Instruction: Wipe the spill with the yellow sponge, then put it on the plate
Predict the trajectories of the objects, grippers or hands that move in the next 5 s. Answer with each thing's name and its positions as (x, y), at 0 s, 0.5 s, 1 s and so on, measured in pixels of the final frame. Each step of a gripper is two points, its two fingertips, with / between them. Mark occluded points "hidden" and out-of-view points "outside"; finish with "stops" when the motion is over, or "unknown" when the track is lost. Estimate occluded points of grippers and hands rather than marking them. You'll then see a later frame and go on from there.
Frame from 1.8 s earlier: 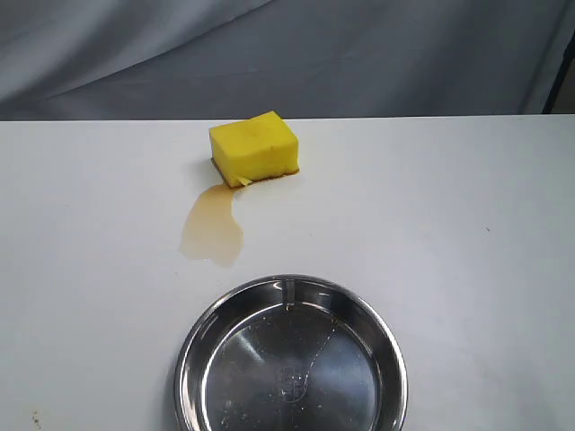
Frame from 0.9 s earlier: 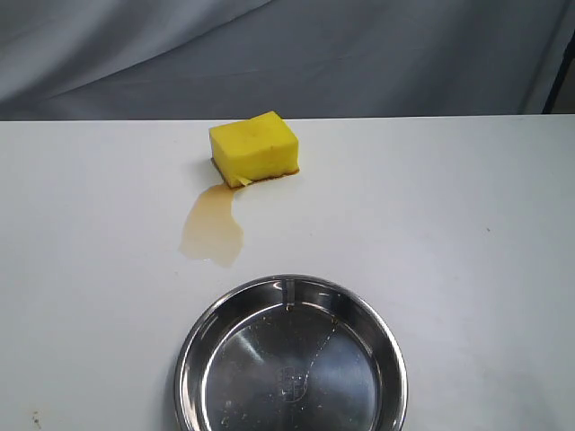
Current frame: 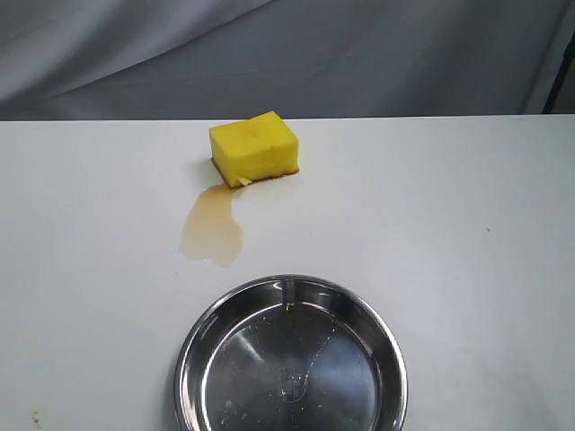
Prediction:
robot's right gripper: outside outside outside (429, 65)/(429, 65) (247, 88)/(247, 88) (234, 129)/(272, 112) (182, 155)/(216, 135) (294, 77)/(320, 68) (267, 136)/(306, 98) (265, 122)/(307, 101) (310, 115)/(350, 103)

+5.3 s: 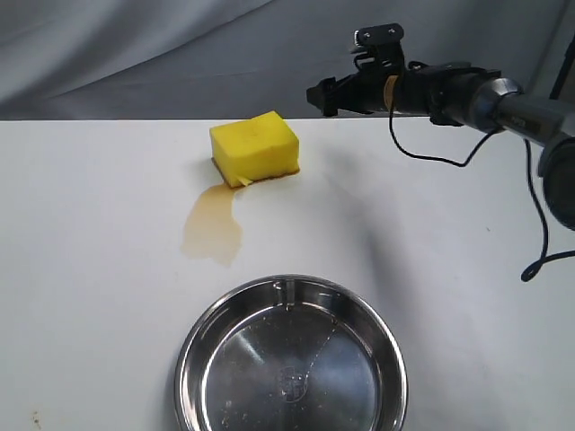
yellow sponge: (254, 149) (254, 149) (254, 149) (255, 150) (252, 158) (253, 176) (232, 185) (226, 193) stops
robot's right gripper: (307, 94)/(347, 85) (288, 122)/(316, 113) (286, 136)/(308, 128) (284, 140)/(291, 137) (275, 150)/(276, 149) (293, 152)/(293, 152) (269, 161)/(269, 161) (264, 175)/(265, 176) (258, 175)/(270, 174) (257, 153)/(266, 138) (266, 157)/(274, 145)

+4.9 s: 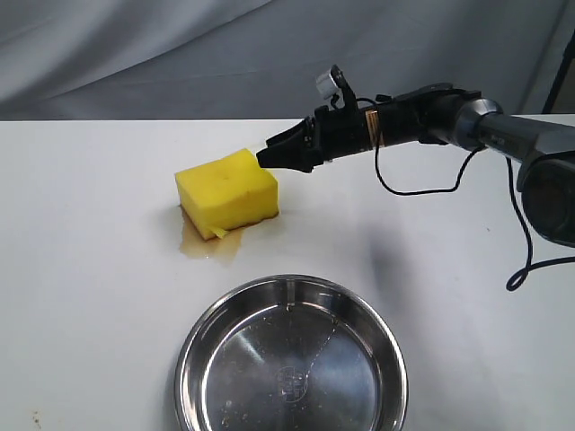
yellow sponge: (226, 193) (226, 193) (226, 193) (226, 193) (225, 194) (223, 196) (219, 198) (212, 203) (242, 171) (252, 163) (241, 172)
robot's right gripper: (259, 159)/(268, 146) (222, 167)/(230, 151) (144, 192)/(170, 161) (202, 197)/(231, 165) (212, 209)/(239, 180) (210, 205)/(222, 190) (200, 211)/(202, 209) (201, 211)/(202, 210) (231, 152)/(233, 150) (242, 164)/(244, 163) (227, 166)/(229, 164)

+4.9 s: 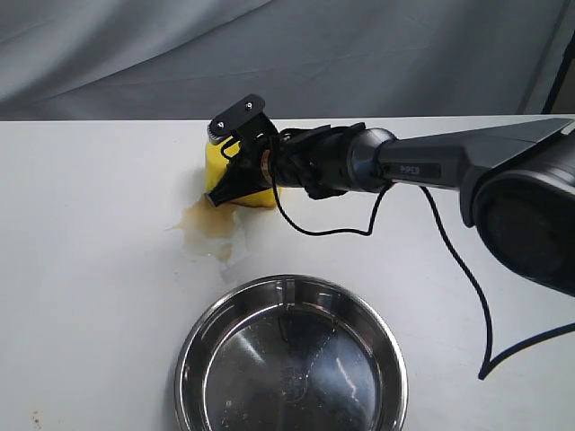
yellow sponge: (243, 173) (228, 162) (223, 167) (216, 186) (194, 200) (200, 176) (250, 143) (238, 165) (217, 189) (188, 210) (201, 164)
robot's right gripper: (230, 169)/(232, 167) (209, 120)/(210, 118) (221, 175)/(222, 174) (205, 187)/(206, 186) (184, 200)/(185, 199) (196, 162)/(198, 161) (246, 129)/(247, 129) (244, 161)/(246, 161) (201, 192)/(202, 192) (180, 211)/(181, 210) (200, 146)/(202, 145)

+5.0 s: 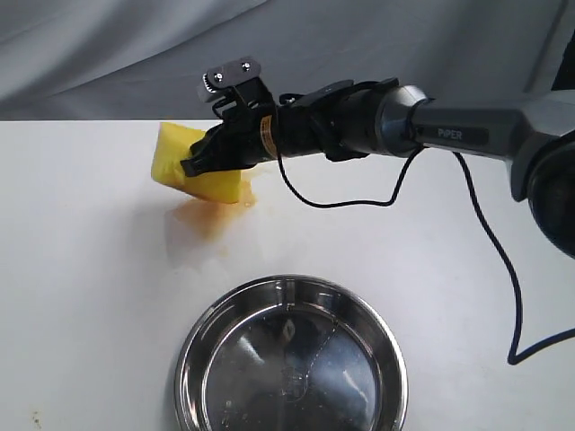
yellow sponge: (198, 163) (251, 165) (194, 207) (185, 212) (210, 161) (230, 172) (203, 196) (182, 205) (178, 206) (193, 204) (209, 202)
robot's right gripper: (196, 150)/(197, 149) (243, 157)/(244, 156) (186, 206)/(187, 205) (172, 213)/(174, 213) (199, 147)/(201, 146) (224, 165)/(226, 164) (197, 199)/(198, 198) (174, 219)/(176, 219) (206, 171)/(207, 171) (221, 194)/(222, 194) (216, 202)/(218, 202)

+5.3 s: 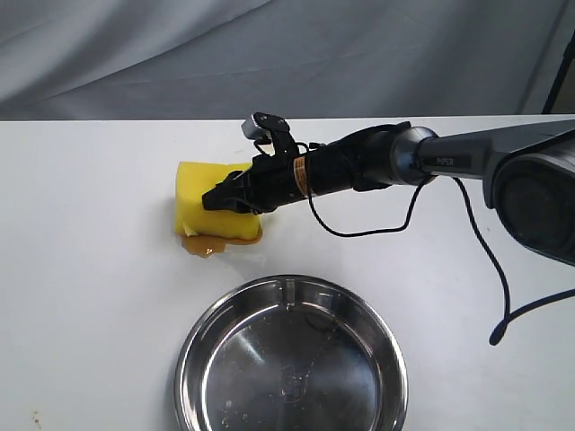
yellow sponge: (218, 200) (217, 201) (217, 201) (217, 201) (217, 200) (204, 201) (192, 191) (198, 168) (217, 150) (233, 144) (244, 154)
robot's right gripper: (203, 209)/(217, 207) (193, 194)/(219, 184) (208, 156)/(238, 150) (230, 177)/(260, 169) (233, 197)/(263, 189) (234, 203)/(238, 202) (215, 176)/(218, 174) (224, 152)/(227, 151) (247, 139)/(250, 137) (263, 140)/(266, 138) (255, 165)/(257, 162)

